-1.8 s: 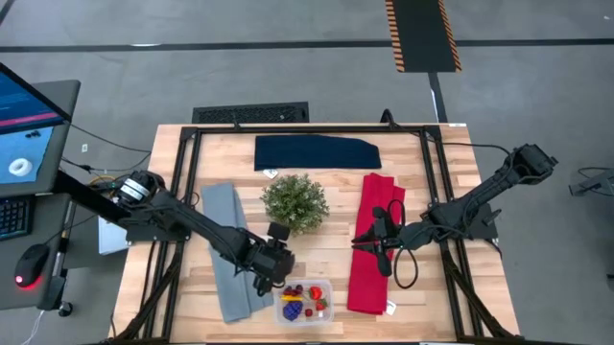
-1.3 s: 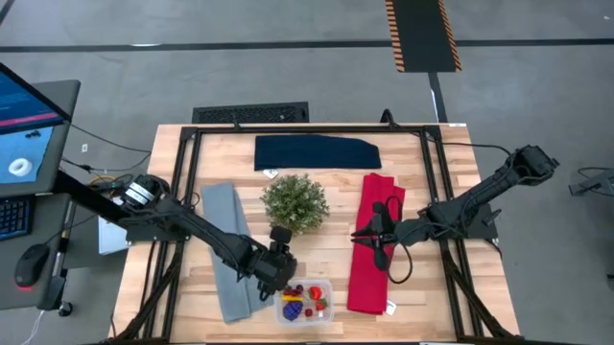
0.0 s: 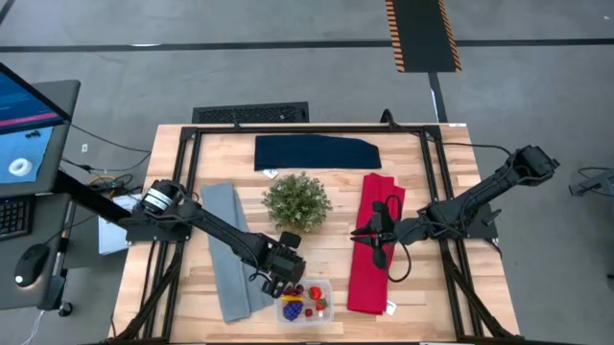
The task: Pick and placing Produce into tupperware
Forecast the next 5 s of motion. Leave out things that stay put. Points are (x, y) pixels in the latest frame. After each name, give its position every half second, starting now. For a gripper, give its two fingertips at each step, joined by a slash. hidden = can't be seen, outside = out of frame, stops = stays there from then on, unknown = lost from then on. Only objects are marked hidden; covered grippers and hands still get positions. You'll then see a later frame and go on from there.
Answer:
robot's left gripper: (293, 264)/(290, 272) (294, 262)/(292, 269) (294, 264)/(291, 272) (291, 267)/(289, 270) (291, 270)/(291, 270) (297, 270)/(297, 270) (297, 313)/(297, 313) (300, 314)/(300, 314) (301, 304)/(298, 311) (291, 283)/(288, 291) (268, 242)/(266, 255)

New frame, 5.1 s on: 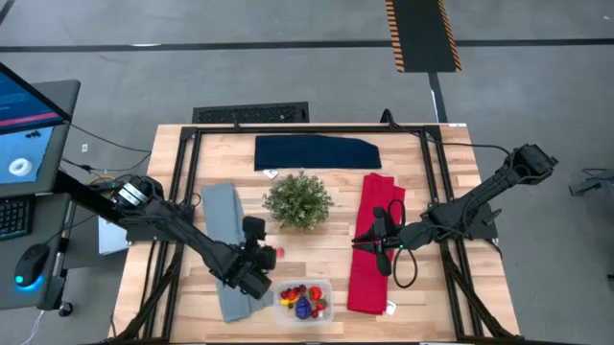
pink toy peach: (280, 253) (280, 253) (280, 253) (280, 253) (280, 253) (280, 253) (280, 253) (280, 253) (280, 253) (282, 255) (286, 276)
robot's left gripper: (265, 235)/(264, 248) (260, 243)/(260, 257) (257, 222)/(260, 235) (266, 235)/(267, 248) (272, 241)/(272, 254) (275, 244)/(274, 257) (278, 244)/(276, 257) (279, 245)/(278, 257) (281, 246)/(279, 258) (282, 252)/(281, 256) (292, 270)/(290, 276)

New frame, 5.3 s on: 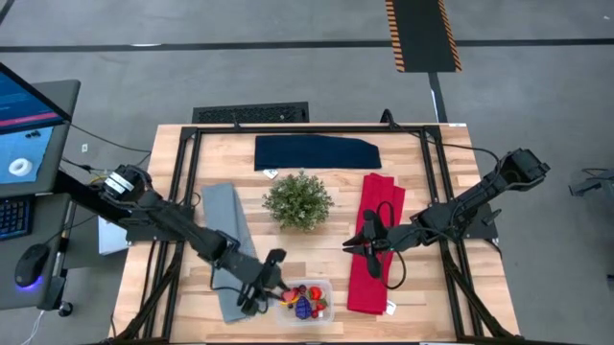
pink toy peach: (289, 295) (287, 296) (288, 312) stops
robot's left gripper: (290, 292)/(287, 299) (286, 293)/(284, 300) (294, 295)/(287, 312) (291, 290)/(282, 309) (270, 261)/(260, 281) (257, 222)/(253, 242) (257, 219)/(254, 239) (257, 216)/(255, 235) (254, 192)/(255, 212) (251, 136)/(258, 154) (265, 108)/(273, 121)
robot's right gripper: (343, 249)/(343, 244) (343, 249)/(343, 244) (342, 250)/(342, 244) (376, 241)/(374, 235) (389, 231)/(387, 225) (382, 212)/(381, 206) (387, 215)/(385, 209) (387, 205)/(386, 199) stops

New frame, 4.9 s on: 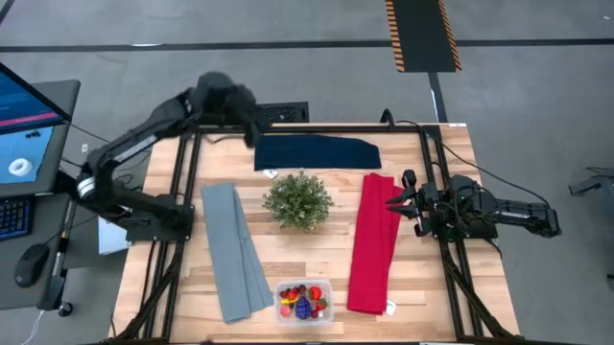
robot's left gripper: (264, 112)/(271, 126) (263, 120)/(271, 128) (269, 128)/(277, 135) (268, 128)/(279, 133) (274, 131)/(288, 126) (274, 151)/(289, 146) (275, 160)/(290, 154) (272, 168)/(287, 163) (275, 174)/(289, 168) (278, 177)/(292, 172) (282, 182)/(295, 177)

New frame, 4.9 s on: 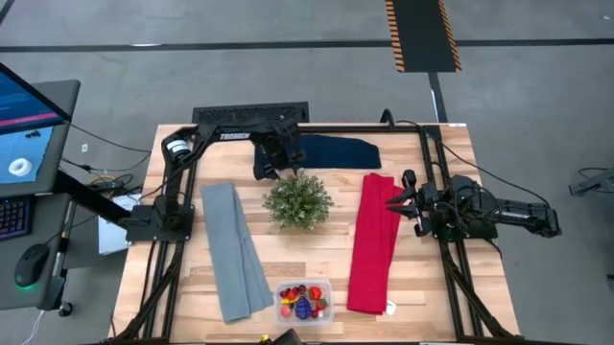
pink and white toy fruit: hidden hidden hidden hidden (292, 152) (297, 156) (307, 161) (303, 220) hidden hidden hidden
robot's left gripper: (281, 182)/(295, 177) (285, 180)/(292, 177) (288, 180)/(290, 179) (288, 180)/(290, 179) (291, 168)/(292, 168) (294, 141)/(296, 140) (304, 163)/(306, 162) (302, 218)/(303, 217) (296, 273)/(298, 273) (303, 294)/(304, 293) (297, 306)/(299, 305)

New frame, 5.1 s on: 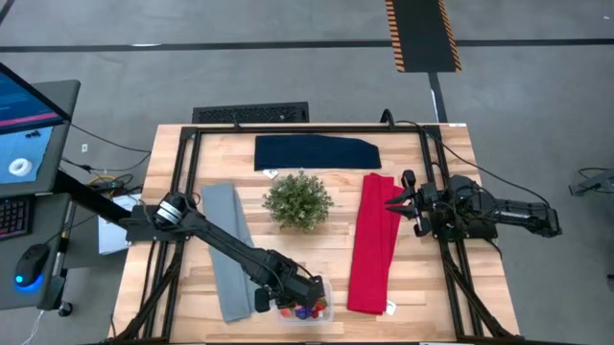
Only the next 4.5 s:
robot's left gripper: (296, 304)/(299, 304) (297, 301)/(309, 298) (332, 246)/(344, 244) (321, 180)/(336, 189) (294, 161)/(309, 166) (316, 145)/(332, 150) (391, 205)/(390, 223) (386, 238)/(377, 254) (344, 222)/(334, 235) (304, 199)/(299, 214)

